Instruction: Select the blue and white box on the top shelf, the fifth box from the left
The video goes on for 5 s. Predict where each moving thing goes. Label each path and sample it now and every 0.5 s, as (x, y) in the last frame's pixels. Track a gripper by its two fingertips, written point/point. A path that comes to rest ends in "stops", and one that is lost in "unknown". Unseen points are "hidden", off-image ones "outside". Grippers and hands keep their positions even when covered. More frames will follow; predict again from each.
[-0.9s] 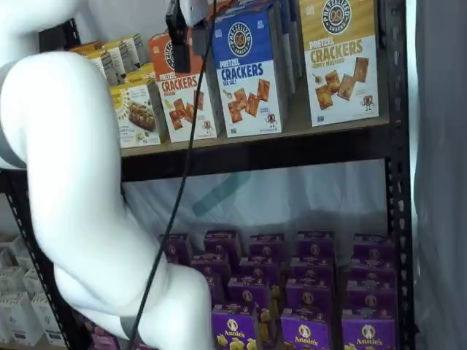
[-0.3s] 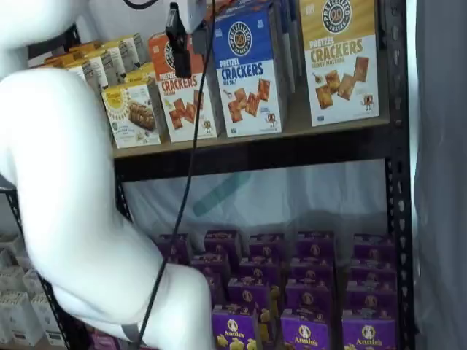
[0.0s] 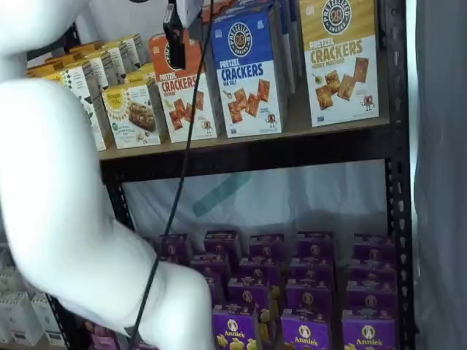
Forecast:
black two-finger gripper: (178, 69)/(196, 40) (188, 45)/(201, 20) (202, 33)/(215, 9) (215, 34)/(225, 9) (223, 36)/(233, 11) (227, 40)/(238, 16) (228, 44)/(238, 22) (228, 49)/(239, 27) (229, 51)/(238, 34) (230, 53)/(238, 38) (229, 53)/(237, 39)

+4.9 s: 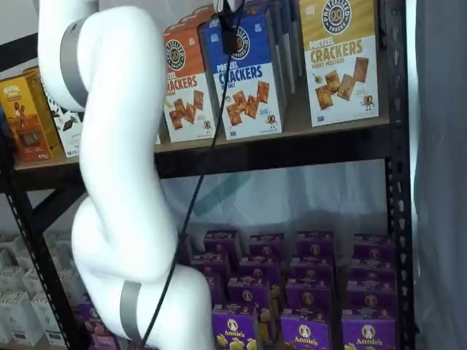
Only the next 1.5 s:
blue and white pretzel crackers box: (246, 74) (239, 74) (232, 78) (225, 94)
black two-finger gripper: (231, 54)/(238, 39) (223, 52)/(231, 37) (215, 54)/(224, 39) (207, 69)/(217, 54)

